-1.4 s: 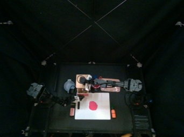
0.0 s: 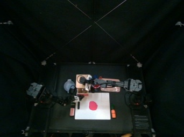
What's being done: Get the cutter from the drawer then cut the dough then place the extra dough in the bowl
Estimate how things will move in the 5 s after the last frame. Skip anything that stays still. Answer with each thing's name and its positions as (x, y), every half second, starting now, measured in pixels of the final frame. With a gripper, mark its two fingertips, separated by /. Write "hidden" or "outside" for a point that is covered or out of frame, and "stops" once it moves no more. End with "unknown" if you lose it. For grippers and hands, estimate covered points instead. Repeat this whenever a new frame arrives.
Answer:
left gripper: (84, 96)/(83, 96) (84, 97)/(83, 96) (84, 97)/(83, 97) (85, 98)/(83, 97) (85, 98)/(83, 97) (84, 98)/(81, 97) (82, 102)/(79, 100) (82, 101)/(81, 97) (77, 99)/(77, 94) (72, 97)/(72, 92) (72, 97)/(71, 92)
right gripper: (85, 85)/(85, 82) (85, 85)/(85, 82) (85, 85)/(85, 82) (85, 85)/(85, 82) (85, 85)/(85, 82) (85, 85)/(85, 82) (85, 85)/(85, 82) (84, 86)/(84, 82) (83, 89)/(84, 85) (83, 92)/(83, 87) (83, 93)/(83, 89)

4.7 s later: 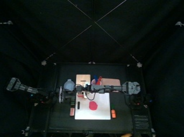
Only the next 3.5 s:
right gripper: (83, 92)/(83, 88) (83, 93)/(83, 90) (83, 93)/(83, 90) (84, 93)/(84, 91) (83, 93)/(83, 91) (83, 92)/(83, 90) (85, 89)/(85, 88) (92, 94)/(92, 93)

